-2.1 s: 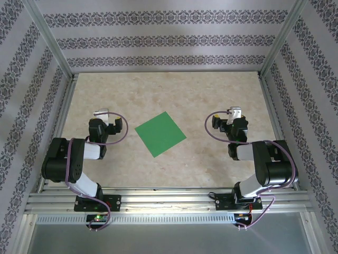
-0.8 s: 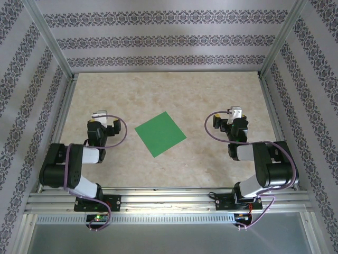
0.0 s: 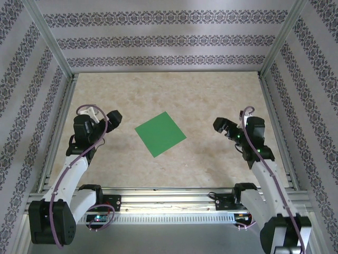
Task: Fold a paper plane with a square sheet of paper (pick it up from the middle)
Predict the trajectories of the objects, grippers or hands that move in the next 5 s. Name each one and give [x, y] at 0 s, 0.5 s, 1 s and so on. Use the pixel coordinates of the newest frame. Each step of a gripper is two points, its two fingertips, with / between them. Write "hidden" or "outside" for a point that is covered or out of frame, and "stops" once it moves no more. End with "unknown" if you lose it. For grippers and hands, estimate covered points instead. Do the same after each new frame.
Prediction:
green paper sheet: [161, 134] [161, 134] [161, 134] [160, 135] [155, 140] [151, 144] [157, 140] [164, 141] [164, 141] [162, 141] [160, 140]
robot's left gripper: [106, 120]/[119, 113] [133, 136]/[143, 130] [161, 131]/[172, 128] [161, 137]/[172, 134] [150, 146]/[161, 146] [146, 138]/[159, 137] [155, 135]/[167, 134] [157, 133]/[170, 134] [156, 142]/[169, 140] [149, 146]/[163, 147] [151, 134]/[166, 136]
robot's right gripper: [216, 121]/[229, 127] [193, 136]/[206, 141] [193, 135]/[206, 142] [194, 131]/[206, 140] [194, 136]/[206, 144] [187, 136]/[200, 143] [187, 137]/[201, 143] [192, 135]/[206, 142] [191, 137]/[204, 144] [191, 138]/[205, 145] [190, 140]/[204, 146]

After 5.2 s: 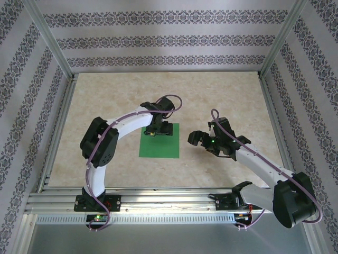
green paper sheet: [160, 140] [160, 140] [160, 140] [160, 140] [160, 140] [160, 141] [174, 137] [186, 139] [183, 143] [179, 144] [176, 145]
robot's left gripper: [153, 133]/[168, 134] [151, 138]/[166, 137] [152, 139]/[166, 139] [152, 139]/[166, 139] [153, 139]/[166, 139] [157, 139]/[163, 139] [168, 135]/[174, 135] [183, 137]/[187, 134] [176, 143]/[181, 141] [166, 144]/[175, 141] [163, 144]/[172, 142]
robot's right gripper: [190, 140]/[204, 147] [190, 140]/[204, 147] [190, 140]/[204, 147] [190, 140]/[204, 147] [190, 141]/[205, 147] [192, 138]/[207, 146] [203, 132]/[216, 142] [200, 129]/[212, 139] [195, 132]/[205, 140] [192, 134]/[202, 141] [190, 136]/[200, 143]

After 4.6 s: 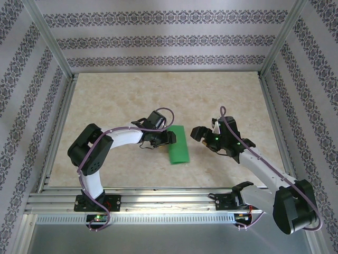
robot's right gripper: [191, 134]/[202, 141] [190, 137]/[200, 143] [189, 137]/[199, 144] [189, 137]/[199, 144] [189, 138]/[199, 145] [189, 139]/[199, 146] [188, 140]/[199, 147] [188, 141]/[198, 147] [187, 144]/[188, 145] [180, 143]/[180, 143] [179, 144]/[179, 144]

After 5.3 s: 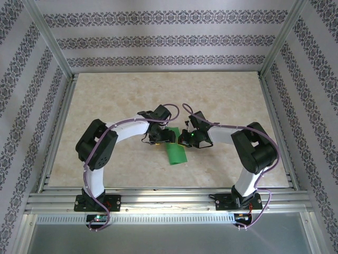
robot's left gripper: [161, 143]/[172, 142] [168, 136]/[170, 136] [175, 139]/[175, 139] [170, 146]/[170, 146] [170, 144]/[170, 144] [169, 151]/[169, 151] [168, 150]/[168, 150] [168, 154]/[168, 154] [164, 157]/[164, 156] [170, 155]/[170, 154] [166, 159]/[167, 158]

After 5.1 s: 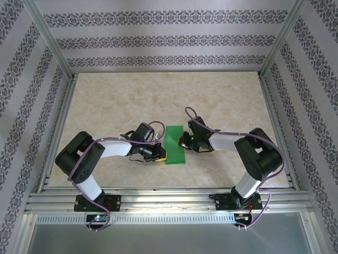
robot's left gripper: [165, 158]/[166, 158] [170, 154]/[171, 153] [167, 161]/[168, 161] [169, 157]/[170, 157] [169, 162]/[170, 161] [164, 167]/[166, 167] [168, 140]/[170, 140] [169, 145]/[170, 144] [169, 141]/[170, 140] [167, 138]/[169, 138] [168, 130]/[170, 130]

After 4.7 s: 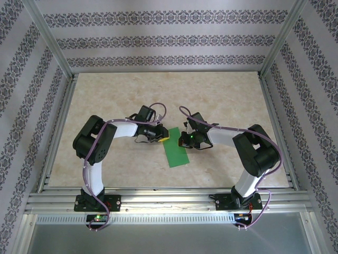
robot's left gripper: [167, 138]/[168, 137] [166, 132]/[168, 131] [164, 132]/[166, 131] [161, 125]/[164, 124] [164, 136]/[166, 135] [162, 133]/[164, 131] [159, 127]/[161, 125] [172, 147]/[172, 146] [169, 151]/[170, 151] [175, 160]/[175, 160] [171, 167]/[171, 167]

